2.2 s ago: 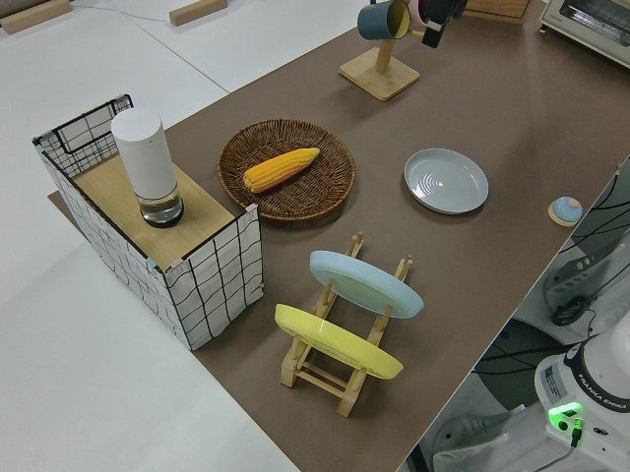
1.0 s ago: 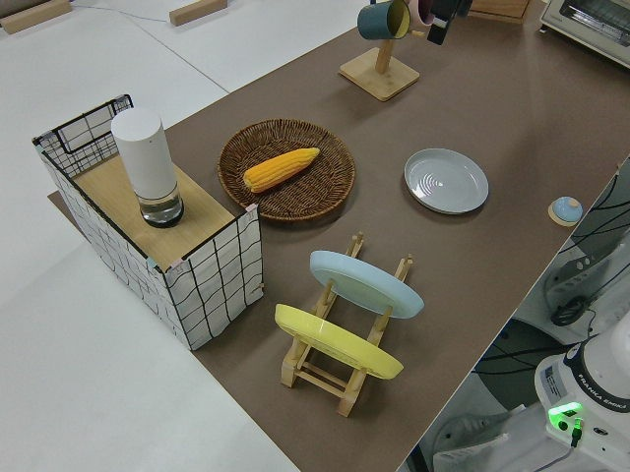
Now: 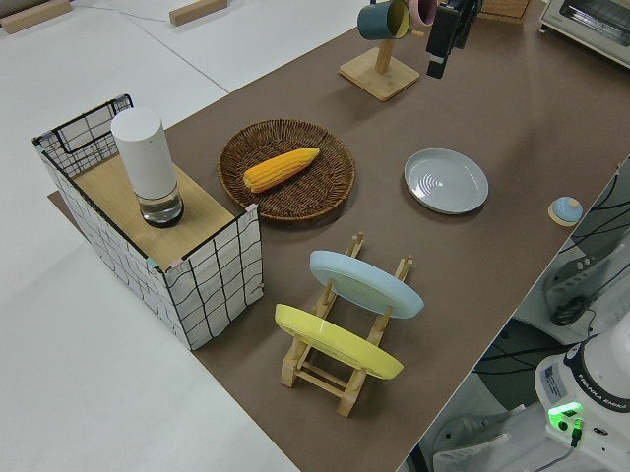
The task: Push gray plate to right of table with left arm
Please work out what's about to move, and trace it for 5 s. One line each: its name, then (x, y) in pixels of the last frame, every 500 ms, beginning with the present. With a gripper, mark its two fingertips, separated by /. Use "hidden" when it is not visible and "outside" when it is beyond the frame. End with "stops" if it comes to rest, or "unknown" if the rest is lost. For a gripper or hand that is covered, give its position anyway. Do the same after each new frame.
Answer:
gray plate: (446, 181) (446, 181) (446, 181) (446, 181) (446, 181) (446, 181) (446, 181) (446, 181) (446, 181) (451, 177) (458, 171)
black robot gripper: (433, 77)/(436, 75) (434, 83)/(437, 81) (435, 89)/(438, 87) (430, 115)/(433, 113) (426, 147)/(429, 145) (427, 186)/(430, 184) (429, 203)/(432, 201) (432, 210)/(435, 208) (435, 217)/(438, 215) (441, 212)/(444, 210) (447, 202)/(450, 201)

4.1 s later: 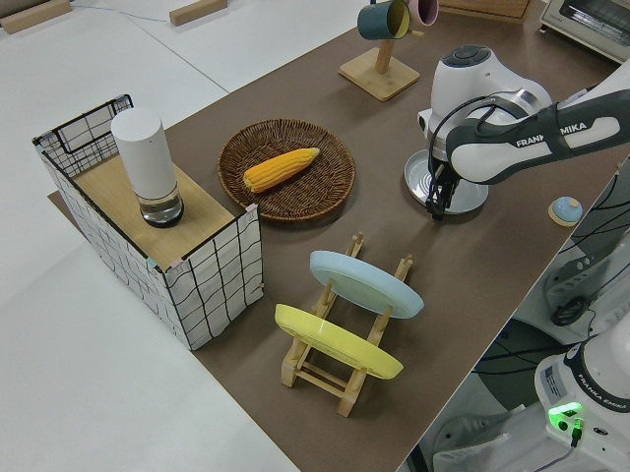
gray plate: (446, 181) (453, 175) (460, 169) (468, 162) (481, 150) (494, 140) (507, 130) (519, 120) (523, 116) (526, 112) (529, 109)
black robot gripper: (436, 218)/(439, 216) (442, 209)/(445, 207) (449, 200)/(452, 198) (457, 190)/(460, 188) (472, 177)/(475, 175) (487, 166)/(490, 164) (501, 155)/(504, 153) (515, 144)/(518, 142) (513, 142)/(516, 140) (511, 140)/(514, 138) (499, 131)/(502, 129)

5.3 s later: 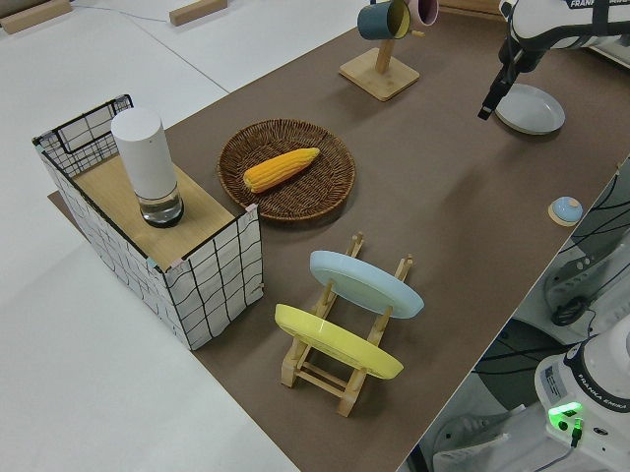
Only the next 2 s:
black robot gripper: (481, 118)/(484, 116) (448, 110)/(451, 108) (427, 98)/(430, 96) (422, 80)/(425, 78) (418, 62)/(421, 60)

